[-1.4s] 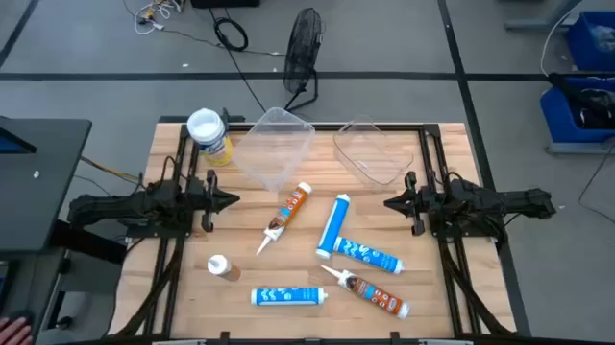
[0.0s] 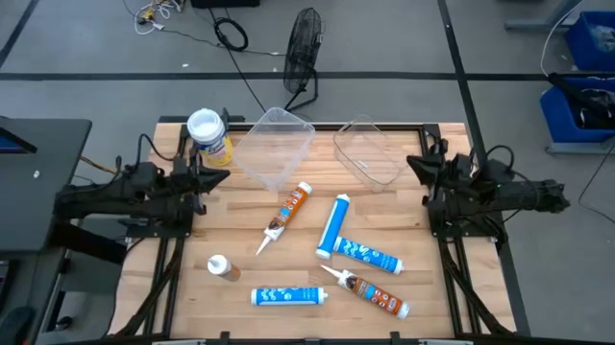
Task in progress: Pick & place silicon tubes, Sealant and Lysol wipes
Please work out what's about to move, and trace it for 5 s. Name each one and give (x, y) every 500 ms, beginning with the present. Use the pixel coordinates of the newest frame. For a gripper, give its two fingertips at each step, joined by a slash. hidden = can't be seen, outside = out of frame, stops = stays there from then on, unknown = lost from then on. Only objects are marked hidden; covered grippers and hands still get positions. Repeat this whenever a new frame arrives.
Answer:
robot's left gripper: (232, 172)/(232, 173) (238, 156)/(238, 156) (241, 161)/(241, 162) (241, 165)/(240, 178) (230, 166)/(225, 181) (229, 191)/(220, 205) (226, 217)/(208, 235) (216, 239)/(200, 252) (212, 245)/(196, 255) (227, 237)/(207, 255) (225, 240)/(199, 260)
robot's right gripper: (405, 158)/(405, 156) (372, 145)/(372, 143) (348, 163)/(349, 160) (345, 170)/(349, 160) (345, 170)/(349, 160) (343, 170)/(348, 161) (328, 175)/(334, 167) stops

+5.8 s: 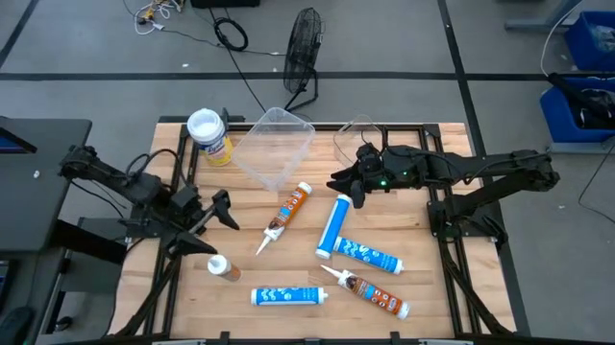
robot's left gripper: (241, 229)/(219, 251) (230, 233)/(210, 256) (210, 228)/(193, 248) (203, 244)/(191, 261) (204, 249)/(197, 268) (198, 242)/(191, 262) (203, 242)/(197, 261) (205, 253)/(198, 276) (215, 251)/(209, 278) (220, 250)/(214, 277) (228, 255)/(223, 284)

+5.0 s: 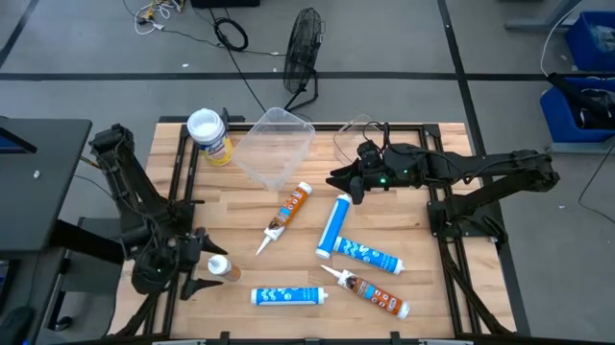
orange sealant tube with white nozzle: (223, 267) (223, 267) (225, 266) (229, 258) (229, 213) (229, 164) (243, 143) (261, 133) (275, 129) stops
robot's left gripper: (228, 255)/(223, 284) (233, 251)/(231, 279) (233, 257)/(232, 274) (235, 247)/(235, 263) (233, 200)/(236, 216) (228, 147)/(236, 162) (245, 127)/(254, 139) (265, 111)/(275, 122) (281, 113)/(290, 123) (283, 115)/(292, 124) (282, 119)/(290, 128)

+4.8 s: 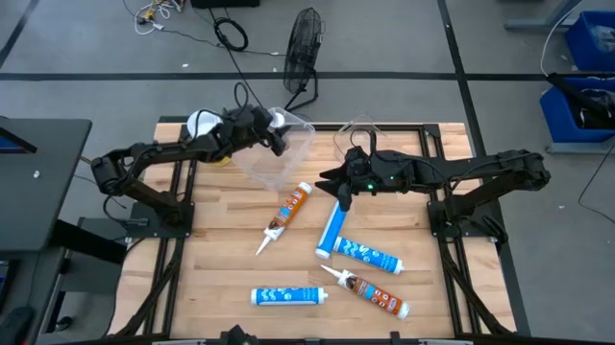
robot's left gripper: (282, 117)/(290, 126) (279, 117)/(287, 126) (281, 119)/(289, 128) (280, 120)/(289, 130) (278, 118)/(291, 131) (276, 115)/(289, 129) (276, 113)/(290, 127) (271, 101)/(286, 116) (254, 114)/(266, 130) (245, 175)/(254, 187) (252, 208)/(264, 220)
robot's right gripper: (315, 183)/(320, 175) (315, 183)/(320, 175) (315, 183)/(320, 175) (315, 183)/(320, 175) (315, 183)/(320, 175) (315, 183)/(320, 175) (315, 183)/(320, 175) (315, 183)/(320, 175) (315, 184)/(320, 175) (316, 194)/(319, 184) (337, 249)/(339, 237)

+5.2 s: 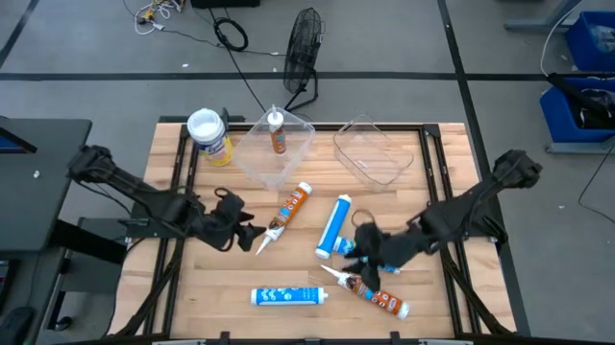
orange sealant tube with white nozzle: (371, 292) (371, 292) (371, 292) (371, 292) (371, 292) (370, 294) (368, 291) (365, 277) (360, 237) (345, 197) (315, 193)
robot's left gripper: (255, 217)/(267, 229) (255, 222)/(267, 233) (255, 221)/(266, 234) (253, 220)/(264, 233) (252, 220)/(264, 233) (252, 220)/(264, 233) (253, 220)/(265, 233) (254, 221)/(266, 233) (254, 221)/(266, 233) (255, 221)/(267, 234) (276, 224)/(280, 243)
robot's right gripper: (343, 272)/(345, 259) (352, 297)/(354, 284) (349, 300)/(353, 286) (343, 291)/(352, 271) (343, 290)/(350, 274) (343, 288)/(349, 276) (339, 288)/(346, 276) (338, 273)/(345, 259) (335, 225)/(343, 211) (329, 181)/(341, 169) (296, 182)/(306, 167)

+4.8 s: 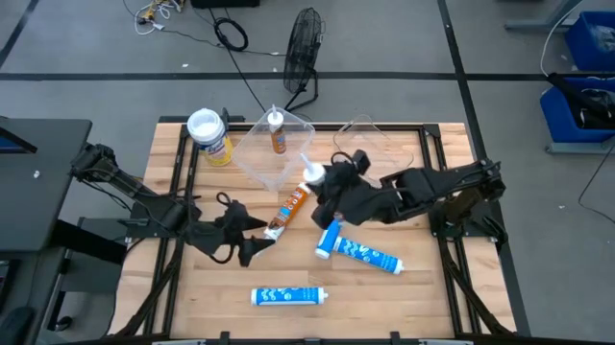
orange sealant tube with white nozzle: (326, 190) (299, 197) (288, 206) (286, 206) (283, 200) (283, 199) (281, 200) (280, 203) (280, 206) (277, 194) (271, 163)
robot's left gripper: (268, 225)/(275, 241) (280, 214)/(281, 236) (281, 200)/(279, 225) (284, 191)/(281, 215) (287, 190)/(280, 214) (292, 187)/(284, 210) (295, 186)/(288, 206) (294, 189)/(289, 204) (294, 191)/(289, 206) (294, 183)/(292, 199) (276, 142)/(285, 155)
robot's right gripper: (307, 182)/(318, 168) (282, 190)/(289, 173) (275, 203)/(278, 185) (272, 204)/(275, 186) (270, 196)/(272, 178) (269, 190)/(272, 173) (264, 191)/(267, 175) (264, 192)/(267, 176) (263, 197)/(267, 176) (298, 174)/(302, 154) (333, 165)/(341, 151)

